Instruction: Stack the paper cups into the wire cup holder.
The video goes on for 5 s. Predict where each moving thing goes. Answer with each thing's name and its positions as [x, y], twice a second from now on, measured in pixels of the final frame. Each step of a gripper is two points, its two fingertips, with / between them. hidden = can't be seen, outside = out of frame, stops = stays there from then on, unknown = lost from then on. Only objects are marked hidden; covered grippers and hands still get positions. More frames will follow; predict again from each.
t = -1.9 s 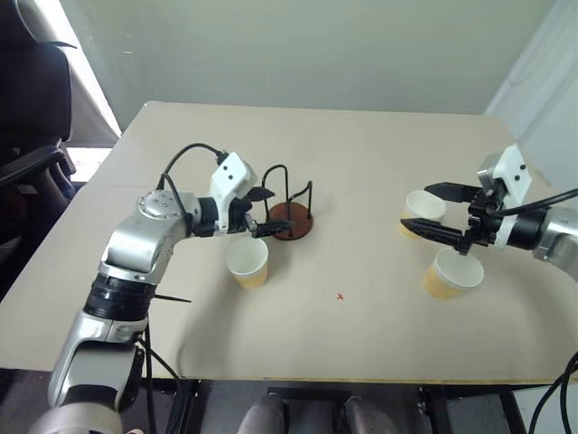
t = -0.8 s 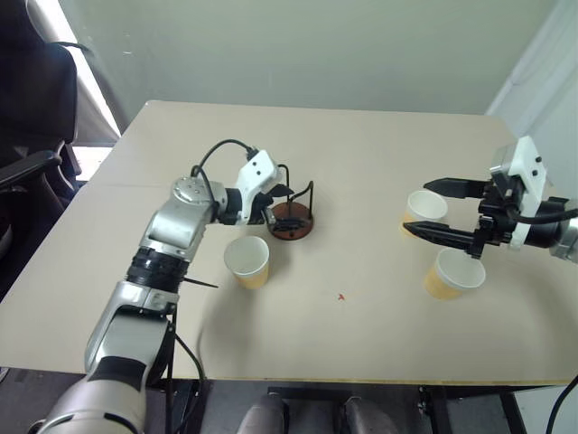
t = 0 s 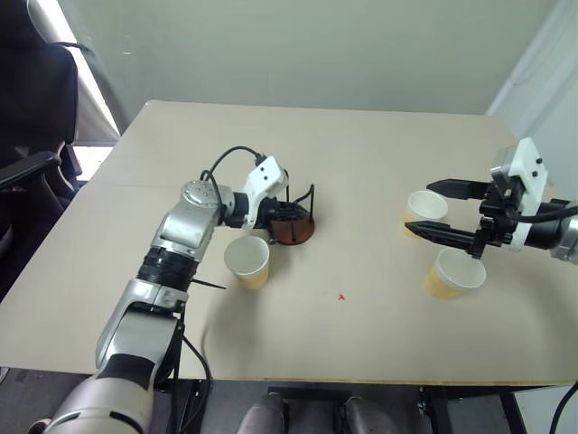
wire cup holder with wooden base: [291, 210] [294, 203] [312, 227] [330, 251] [342, 266] stops
left gripper: [304, 212]/[306, 216] [308, 205]/[310, 210] [324, 233]/[325, 238] [341, 260]/[340, 266] [354, 277]/[351, 288] [369, 268]/[358, 305] [361, 245]/[350, 290] [337, 195]/[336, 241] [305, 167]/[311, 210] [287, 167]/[296, 209] [286, 167]/[296, 209]
right gripper: [426, 186]/[405, 224] [429, 187]/[406, 224] [439, 202]/[418, 244] [448, 218]/[430, 263] [455, 228]/[437, 277] [452, 226]/[435, 275] [447, 225]/[431, 274] [458, 197]/[437, 243] [458, 169]/[438, 211] [434, 179]/[421, 219] [433, 190]/[424, 228]

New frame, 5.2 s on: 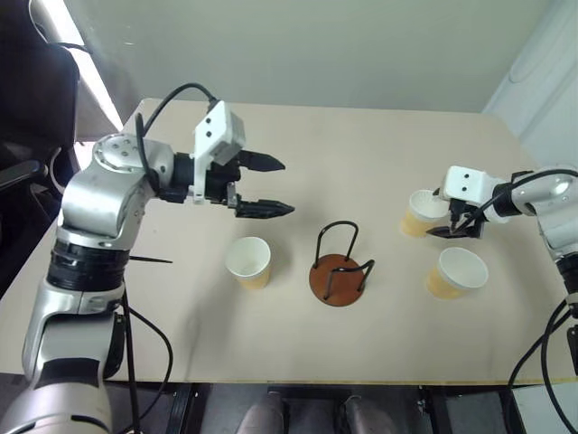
yellow paper cup: [424, 213] [425, 206] [415, 197] [393, 187] [367, 217] [358, 237] [350, 256] [346, 265] stops
yellow paper cup: [455, 273] [455, 273] [455, 273] [455, 273] [455, 273] [455, 273] [455, 273] [455, 273] [455, 273] [450, 275] [435, 238]
left gripper: [285, 167]/[295, 209] [284, 193]/[287, 236] [285, 197]/[286, 241] [286, 202]/[286, 245] [294, 203]/[292, 246] [297, 204]/[294, 248] [300, 205]/[296, 249] [304, 206]/[300, 250] [307, 207]/[301, 252] [306, 207]/[300, 252] [301, 206]/[295, 251]
right gripper: [433, 193]/[425, 231] [424, 212]/[421, 218] [418, 203]/[415, 212] [402, 198]/[397, 208] [385, 225]/[382, 241] [401, 230]/[399, 261] [418, 235]/[416, 282] [438, 251]/[438, 304] [447, 264]/[448, 313] [446, 276]/[442, 304] [434, 247]/[424, 260]

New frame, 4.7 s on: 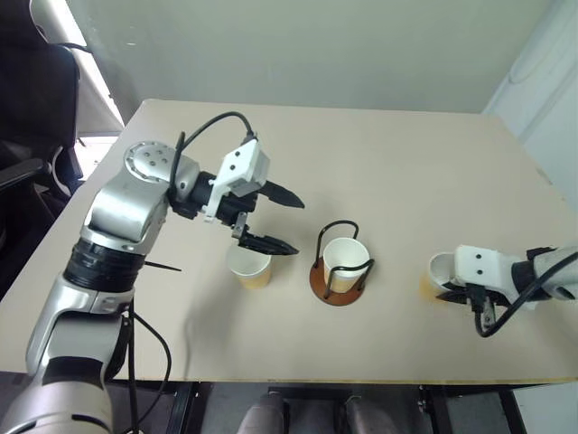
yellow paper cup: [446, 278] [425, 204] [382, 220] [369, 234] [358, 251] [353, 263] stops
yellow paper cup: [248, 262] [248, 262] [248, 262] [248, 262] [248, 262] [248, 262] [248, 262] [248, 262] [248, 262] [249, 261] [265, 247]
left gripper: [305, 207]/[299, 252] [297, 204]/[292, 250] [296, 203]/[291, 249] [297, 203]/[292, 248] [297, 203]/[293, 247] [286, 203]/[281, 250] [263, 213]/[256, 262] [257, 231]/[247, 279] [261, 242]/[249, 287] [256, 267]/[256, 285] [267, 255]/[271, 267]
right gripper: [443, 285]/[435, 297] [426, 214]/[414, 228] [385, 228]/[374, 242] [372, 244]/[364, 257] [356, 242]/[353, 263] [354, 210]/[353, 244] [374, 192]/[369, 227] [379, 200]/[378, 237] [387, 201]/[388, 240] [390, 200]/[389, 239] [395, 201]/[393, 238]

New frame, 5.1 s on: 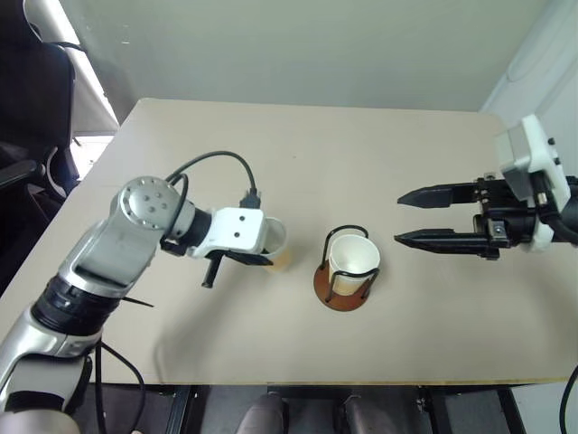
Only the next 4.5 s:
yellow paper cup: [268, 244] [278, 197] [312, 175] [343, 197] [373, 219] [362, 229] [357, 240] [358, 251] stops
left gripper: [269, 253]/[275, 264] [276, 205]/[285, 220] [304, 181]/[317, 202] [336, 204]/[344, 222] [368, 227]/[371, 242] [355, 237]/[357, 252] [353, 243]/[351, 263] [350, 189]/[345, 230] [276, 153]/[292, 185] [220, 163]/[253, 178]
right gripper: [396, 202]/[394, 238] [410, 202]/[406, 236] [406, 211]/[399, 243] [410, 212]/[403, 244] [415, 212]/[406, 244] [416, 211]/[407, 242] [417, 211]/[408, 242] [421, 203]/[410, 231] [463, 185]/[444, 196] [506, 184]/[480, 184]

